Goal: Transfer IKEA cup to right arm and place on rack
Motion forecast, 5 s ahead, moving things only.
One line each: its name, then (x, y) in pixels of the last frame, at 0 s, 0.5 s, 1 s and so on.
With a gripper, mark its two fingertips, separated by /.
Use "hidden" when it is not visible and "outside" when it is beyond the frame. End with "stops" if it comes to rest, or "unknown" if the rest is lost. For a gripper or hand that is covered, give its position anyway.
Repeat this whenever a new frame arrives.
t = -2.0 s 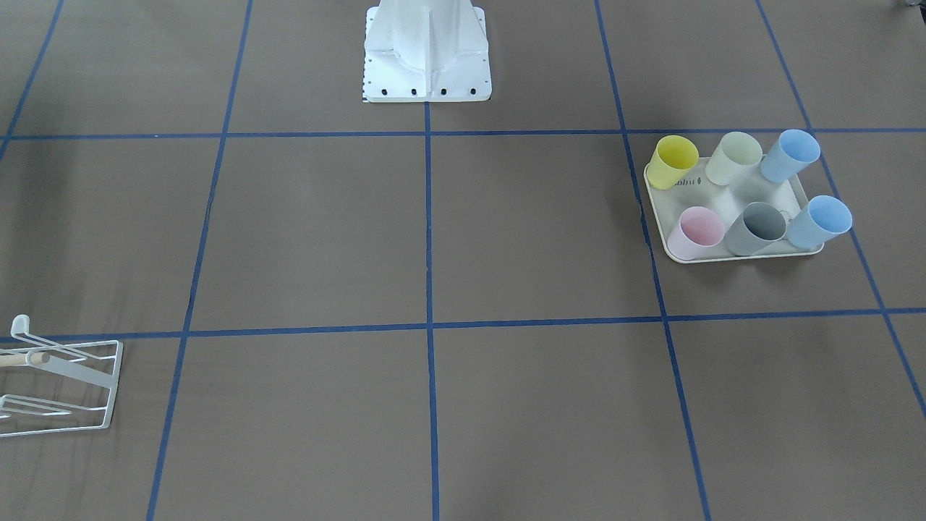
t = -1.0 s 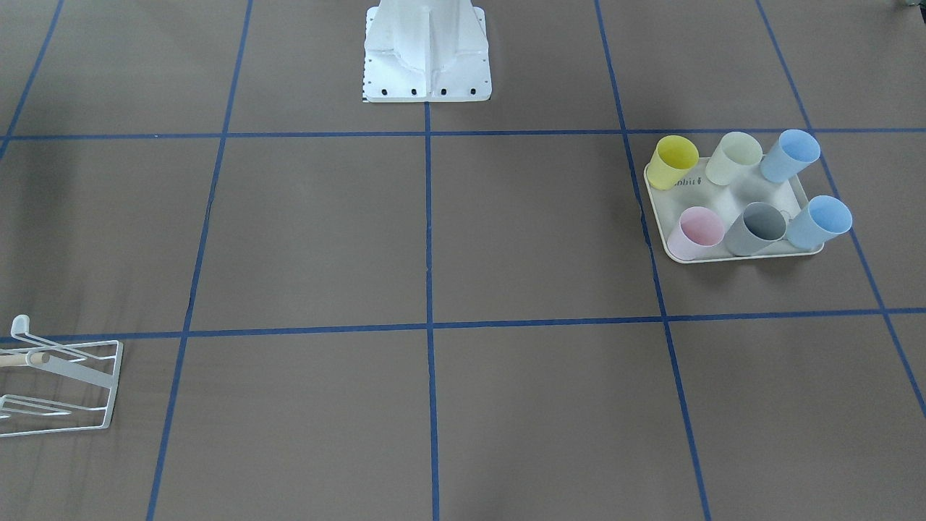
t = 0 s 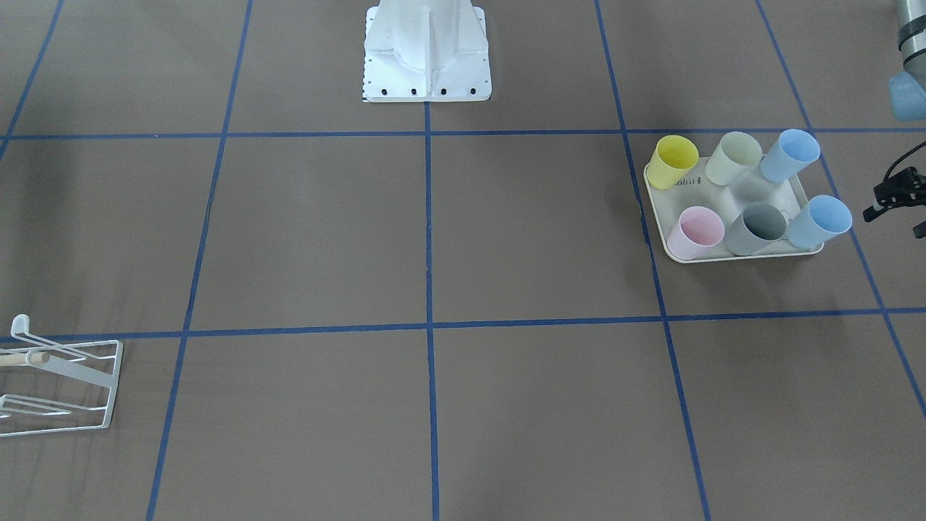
light blue cup: (819, 221) (819, 221) (826, 220) (833, 218) (847, 204) (865, 182) (848, 161) (735, 154) (623, 147) (571, 129) (529, 110)
robot's left gripper: (905, 233)/(859, 218) (874, 231)/(832, 215) (854, 228)/(828, 219) (835, 225)/(834, 224) (896, 211)/(895, 210) (922, 186)/(921, 185) (875, 165)/(874, 164) (731, 143)/(729, 142) (617, 155)/(616, 154) (540, 139)/(540, 138) (514, 117)/(514, 116)
robot's right gripper: outside outside outside outside outside outside (80, 232)/(32, 245) (200, 240)/(150, 246) (316, 216)/(279, 222) (357, 142)/(350, 159) (428, 75)/(427, 105)

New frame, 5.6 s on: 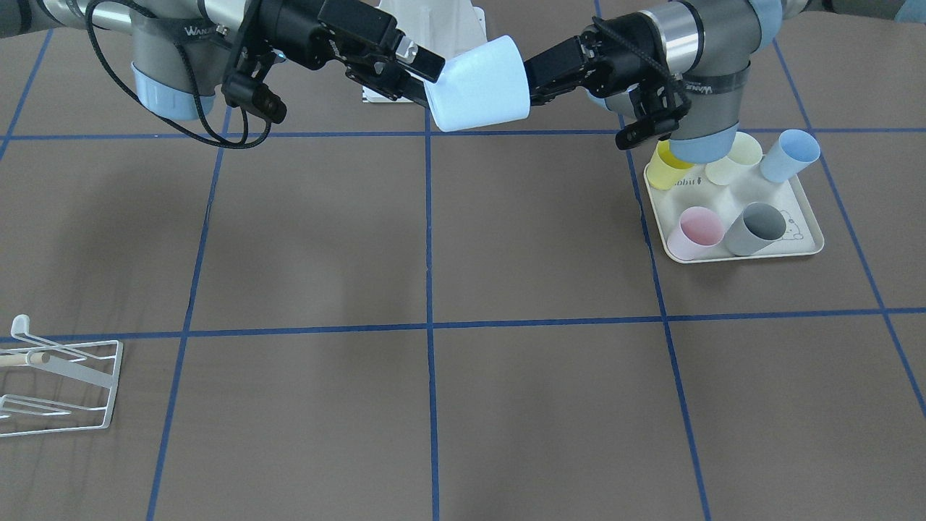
light blue cup: (477, 85) (465, 78) (462, 73) (462, 68) (383, 106) (260, 168) (136, 231) (63, 267) (33, 282) (3, 297) (3, 302)
robot's left gripper: (479, 98)/(480, 98) (466, 91)/(466, 90) (462, 85)/(463, 85) (461, 83)/(461, 82) (460, 83)/(466, 66) (488, 115)/(499, 80) (496, 126)/(505, 92) (499, 130)/(509, 98) (503, 130)/(514, 98) (510, 131)/(522, 99) (512, 131)/(523, 100)
robot's right gripper: (441, 74)/(439, 103) (441, 77)/(439, 106) (444, 82)/(441, 109) (451, 82)/(448, 104) (452, 85)/(448, 105) (340, 144)/(339, 160) (138, 250)/(129, 258) outside outside outside outside

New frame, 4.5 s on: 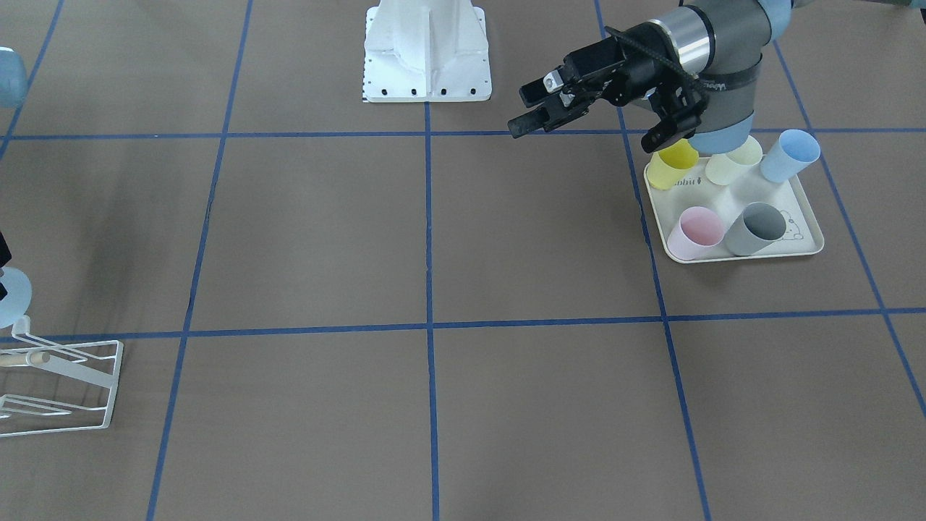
light blue cup: (3, 297) (3, 302) (4, 308) (7, 313) (12, 315) (17, 318) (21, 319) (25, 320) (31, 323) (39, 331) (39, 331)
robot's left gripper: (510, 131)/(522, 99) (512, 131)/(523, 100) (513, 132)/(524, 101) (513, 132)/(524, 101) (513, 131)/(524, 100) (513, 131)/(524, 100) (513, 131)/(524, 100) (513, 131)/(524, 100) (513, 132)/(525, 100) (550, 134)/(550, 97) (717, 169)/(704, 131)
robot's right gripper: outside outside outside outside (5, 322)/outside (16, 322)/outside (22, 323)/outside (26, 324)/outside (35, 319)/outside (38, 308)/outside (49, 285)/outside

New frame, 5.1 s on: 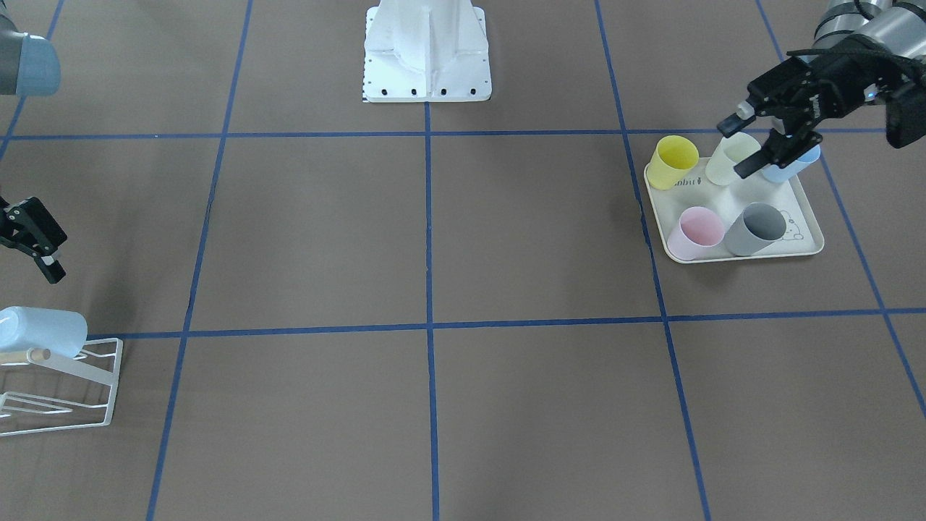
light blue cup: (790, 155) (790, 155) (790, 155) (790, 155) (790, 155) (790, 155) (791, 155) (804, 152) (817, 150) (787, 156) (726, 168)
robot's left gripper: (735, 173)/(720, 135) (864, 178)/(825, 153) (915, 184)/(860, 176) (902, 159)/(849, 150) (850, 158)/(803, 149) (842, 160)/(798, 154) (842, 160)/(801, 156) (824, 161)/(800, 158) (807, 152)/(806, 152) (872, 167)/(870, 167) (888, 192)/(887, 192)
robot's right gripper: (50, 284)/outside (51, 284)/outside (56, 283)/outside (64, 281)/outside (68, 280)/(1, 289) (69, 280)/(3, 289) (70, 280)/(4, 288) (71, 279)/(5, 288) (72, 281)/(6, 291) (81, 282)/(15, 291) (148, 279)/(88, 290)

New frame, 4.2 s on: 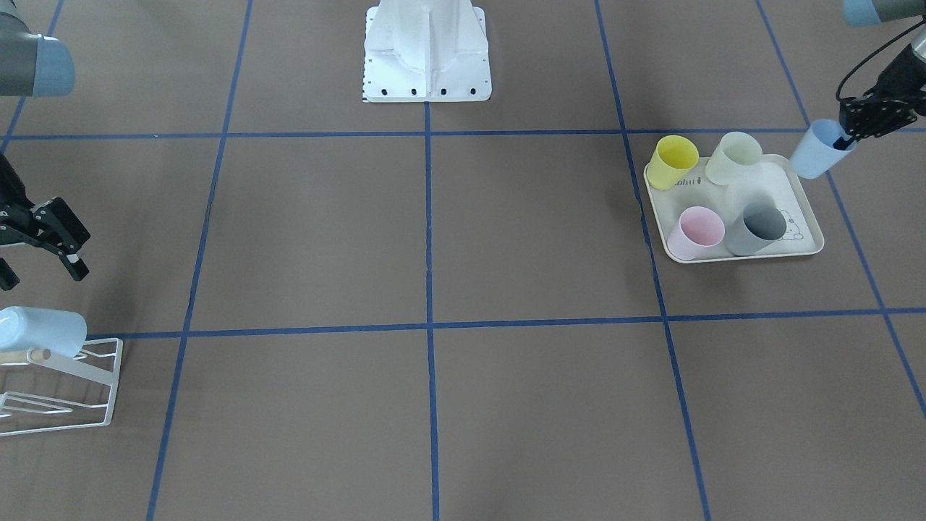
light blue cup: (822, 149) (761, 161) (701, 173) (640, 184) (580, 157) (520, 125) (459, 94) (433, 81) (414, 71) (396, 62) (388, 60)
robot's left gripper: (838, 151)/(837, 151) (890, 179)/(888, 179) (867, 202)/(866, 202) (672, 190)/(672, 190) (538, 173)/(538, 173) (497, 133)/(497, 132) (449, 100)/(449, 100) (434, 89)/(434, 88) (411, 76)/(412, 76) (400, 73)/(400, 72) (392, 75)/(392, 75)
robot's right gripper: (75, 282)/(9, 291) (93, 282)/(28, 292) (199, 273)/(143, 284) (289, 241)/(241, 253) (346, 169)/(317, 183) (373, 102)/(360, 126) (374, 48)/(373, 83) stops

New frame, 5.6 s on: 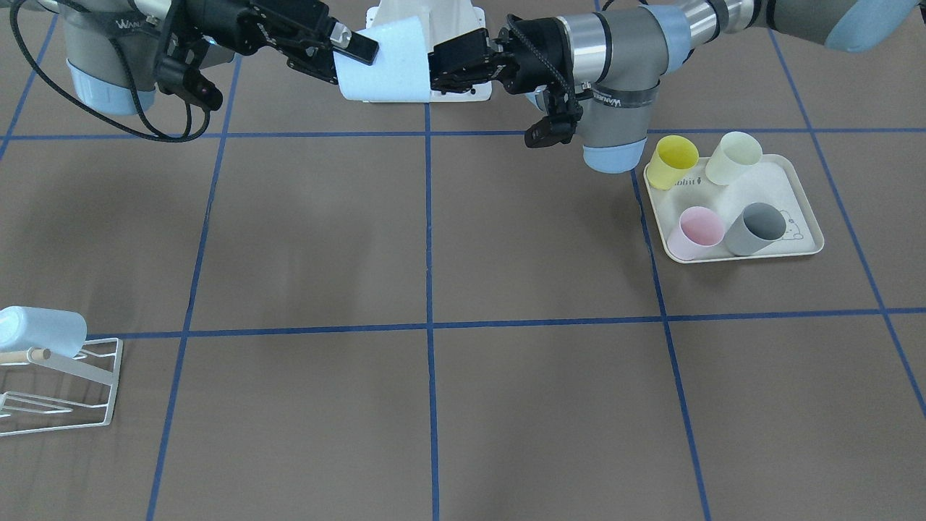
light blue cup: (383, 62) (353, 81) (287, 125) (142, 225) (33, 289) (0, 289) hidden hidden hidden hidden hidden
robot's left gripper: (390, 75)/(390, 74) (395, 88)/(398, 69) (419, 127)/(420, 104) (439, 159)/(440, 137) (443, 170)/(444, 149) (444, 178)/(444, 159) stops
robot's right gripper: (374, 57)/(378, 82) (371, 56)/(375, 82) (278, 130)/(287, 149) (149, 248)/(137, 258) outside outside outside outside outside outside outside

